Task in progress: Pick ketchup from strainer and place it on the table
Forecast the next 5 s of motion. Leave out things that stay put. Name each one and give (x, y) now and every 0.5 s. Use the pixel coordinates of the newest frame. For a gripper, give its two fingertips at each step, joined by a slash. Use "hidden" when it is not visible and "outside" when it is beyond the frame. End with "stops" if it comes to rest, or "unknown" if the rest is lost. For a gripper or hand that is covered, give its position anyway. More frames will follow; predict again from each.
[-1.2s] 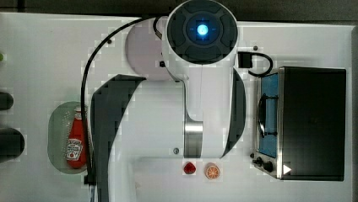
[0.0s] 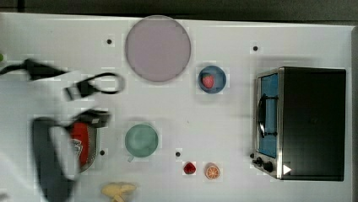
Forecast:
red ketchup bottle: (78, 140) (78, 140) (78, 140) (78, 140) (77, 141) (77, 141) (77, 136) (78, 125) (79, 114) hidden hidden
gripper: (99, 116)/(63, 104) (45, 145)/(10, 145) (56, 146)/(27, 147) (80, 147)/(55, 147) (86, 145)/(63, 143) (82, 141)/(66, 140) (66, 153)/(49, 149) (33, 152)/(10, 148) (60, 128)/(36, 123) (135, 96)/(114, 83) (194, 100)/(176, 86)

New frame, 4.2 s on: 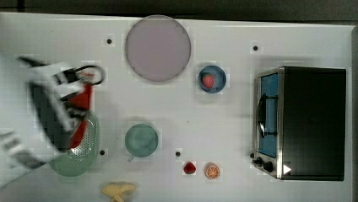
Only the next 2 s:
gripper: (83, 115)/(60, 107) (157, 93)/(139, 80) (200, 103)/(183, 89) (205, 113)/(191, 101) (198, 123)/(182, 112)

